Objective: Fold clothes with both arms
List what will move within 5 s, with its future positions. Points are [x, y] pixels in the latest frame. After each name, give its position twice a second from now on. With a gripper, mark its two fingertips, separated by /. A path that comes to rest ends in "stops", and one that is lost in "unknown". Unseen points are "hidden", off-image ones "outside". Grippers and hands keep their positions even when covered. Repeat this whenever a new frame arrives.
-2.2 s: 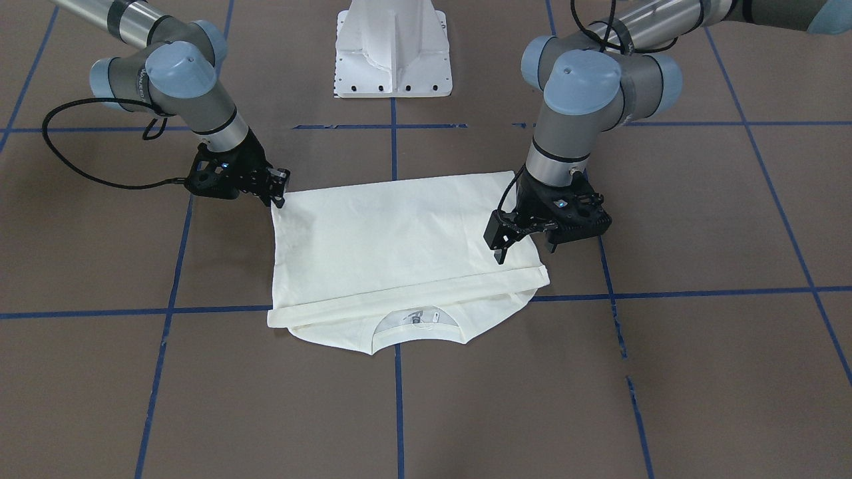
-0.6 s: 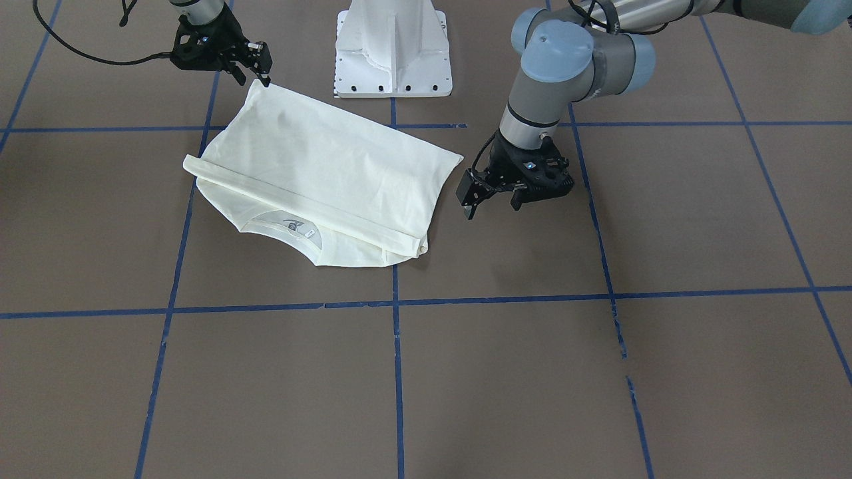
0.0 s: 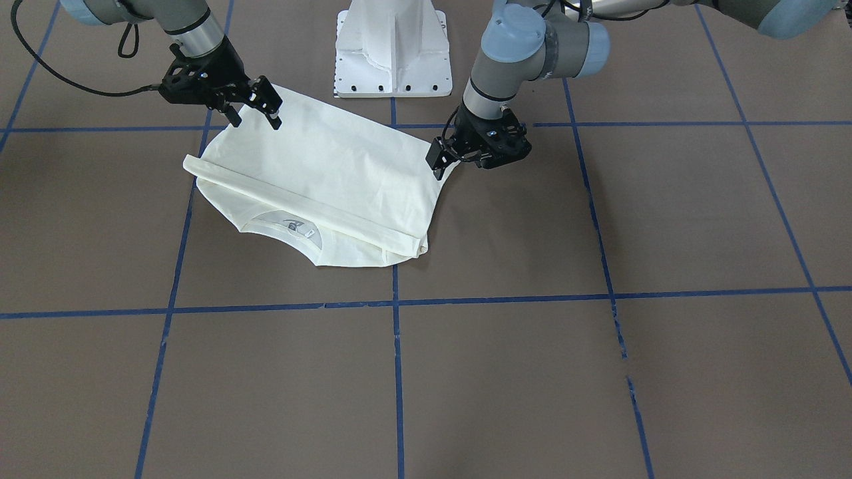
white T-shirt: [324, 181] [324, 181] [324, 181] [324, 181] [328, 183] [360, 215] [392, 247] [400, 261] stops
robot's left gripper: [472, 161]/[435, 173] [470, 158]/[439, 168] [469, 160]/[448, 168] [457, 160]/[451, 162] [465, 166]/[464, 167] [493, 237]/[492, 237] [505, 329]/[504, 329] [481, 369]/[480, 369] [492, 374]/[477, 381] [523, 328]/[475, 343] [547, 254]/[496, 262]
robot's right gripper: [276, 135]/[239, 133] [275, 141]/[238, 140] [277, 141]/[240, 140] [277, 140]/[240, 139] [275, 141]/[238, 140] [275, 142]/[238, 141] [274, 145]/[237, 144] [274, 146]/[237, 144] [283, 150]/[246, 148] [323, 166]/[280, 160] [363, 175]/[319, 172]

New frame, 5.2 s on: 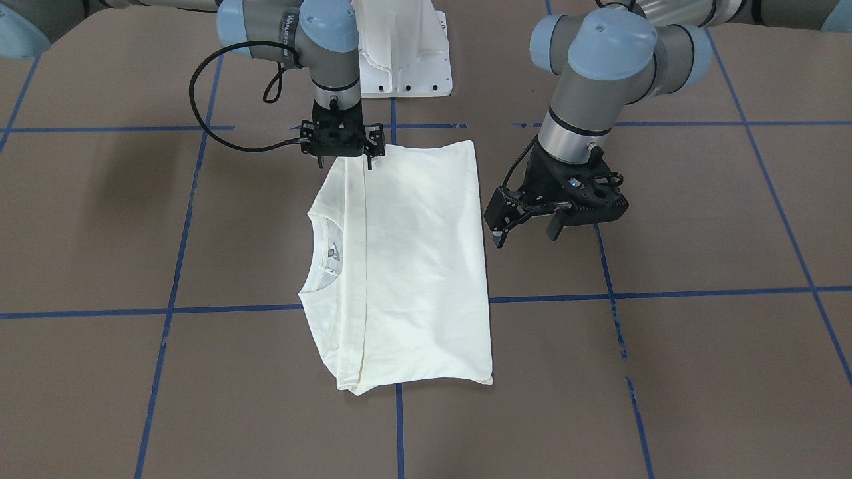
robot's left gripper: [548, 239]/[498, 246] [547, 233]/[498, 239] [548, 232]/[499, 238] [546, 231]/[498, 238] [540, 229]/[492, 235] [531, 224]/[483, 230] [528, 222]/[481, 228] [490, 173]/[450, 183] [476, 143]/[443, 160] [480, 139]/[450, 157] [477, 145]/[456, 158]
robot's right gripper: [368, 168]/[324, 167] [374, 164]/[331, 162] [365, 163]/[323, 160] [358, 161]/[316, 158] [338, 167]/[294, 162] [304, 177]/[259, 172] [324, 187]/[273, 188] [341, 182]/[291, 187] stops

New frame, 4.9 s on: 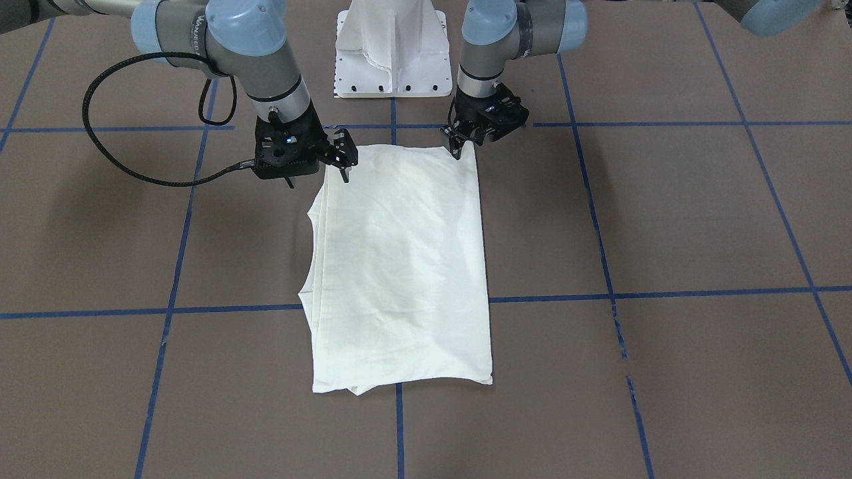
robot's left gripper: [477, 144]/[455, 158] [472, 147]/[459, 155] [470, 145]/[459, 151] [464, 146]/[463, 146] [457, 138]/[456, 139] stops
robot's right gripper: [345, 180]/[296, 186] [344, 181]/[296, 186] [344, 181]/[295, 186] [345, 180]/[296, 185] [353, 170]/[308, 167] [356, 164]/[314, 159] [353, 168]/[313, 162] [354, 169]/[313, 163] [348, 170]/[323, 167] [344, 170]/[330, 168] [342, 168]/[340, 168]

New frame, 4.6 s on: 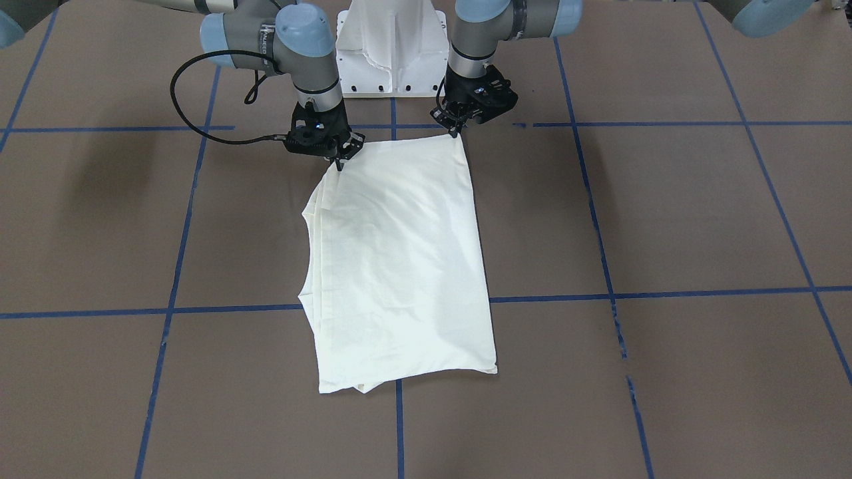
white T-shirt: [398, 262] [403, 244] [409, 227] [411, 220] [412, 218] [421, 239] [428, 258] stops
robot's left gripper: [454, 135]/[453, 136] [453, 132]/[452, 132] [443, 87]/[442, 87] [443, 73]/[442, 74] [454, 104]/[453, 104] [481, 163]/[480, 163] [496, 242]/[495, 243] [512, 279]/[509, 279] [552, 288]/[511, 301] [585, 281]/[537, 289] [595, 276]/[547, 284]
robot's right gripper: [342, 170]/[335, 169] [343, 166]/[340, 166] [345, 137]/[343, 137] [342, 119]/[340, 119] [349, 150]/[346, 150] [370, 216]/[368, 216] [380, 277]/[377, 277] [380, 292]/[357, 289] [384, 287]/[336, 283] [412, 246]/[364, 244] [413, 264]/[365, 264]

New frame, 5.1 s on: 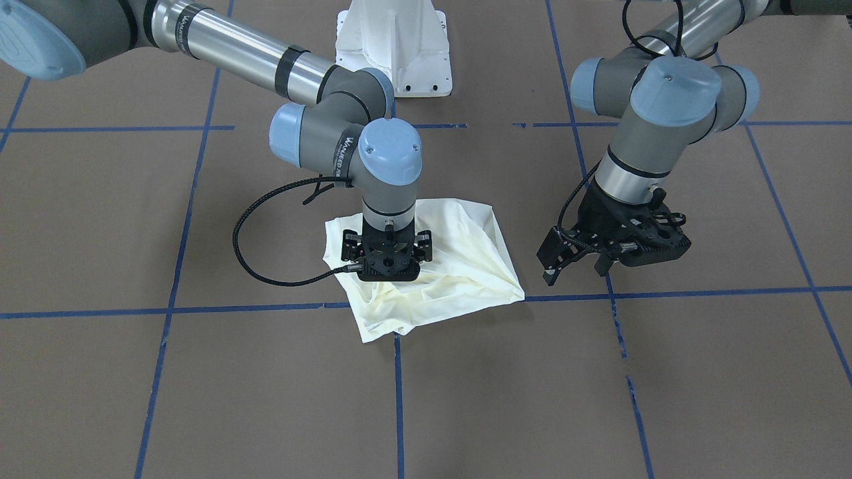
white T-shirt: [425, 263] [425, 263] [425, 263] [425, 263] [424, 263] [424, 263] [424, 262] [426, 257] [425, 253] [424, 248] [423, 245]
robot's left gripper: [596, 275]/[548, 283] [600, 267]/[553, 275] [602, 260]/[555, 267] [549, 235]/[505, 232] [516, 256]/[477, 244] [486, 245]/[449, 229] [468, 226]/[432, 209] [469, 185]/[436, 167] [453, 157]/[421, 140] [480, 138]/[449, 119] [583, 184]/[547, 165]
robot's right gripper: [411, 269]/[363, 269] [394, 311]/[344, 312] [373, 343]/[320, 344] [345, 358]/[286, 362] [315, 356]/[254, 359] [302, 355]/[241, 359] [299, 356]/[237, 360] [292, 358]/[230, 361] [289, 358]/[227, 361] [266, 357]/[203, 362] [166, 350]/[102, 356]

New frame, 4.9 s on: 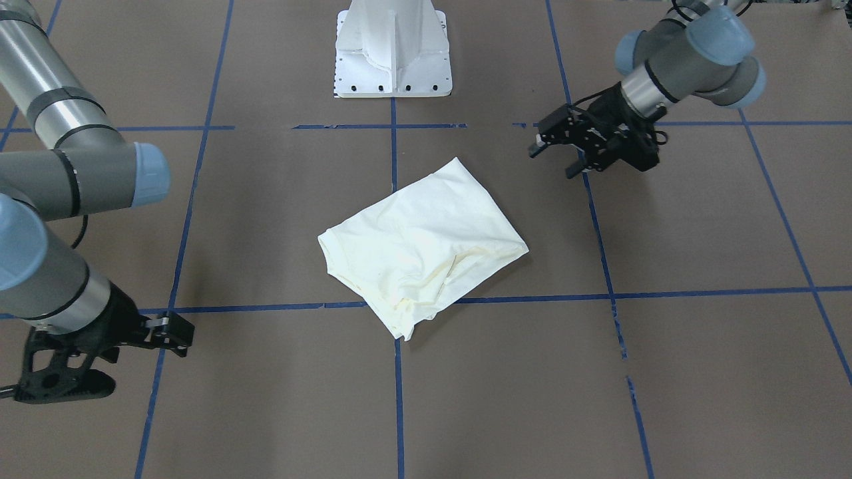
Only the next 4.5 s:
robot's left gripper: [561, 174]/[527, 155] [730, 231]/[681, 215] outside outside outside outside outside stops
robot's right gripper: [187, 350]/[124, 356] [54, 322]/outside outside outside outside outside outside outside stops

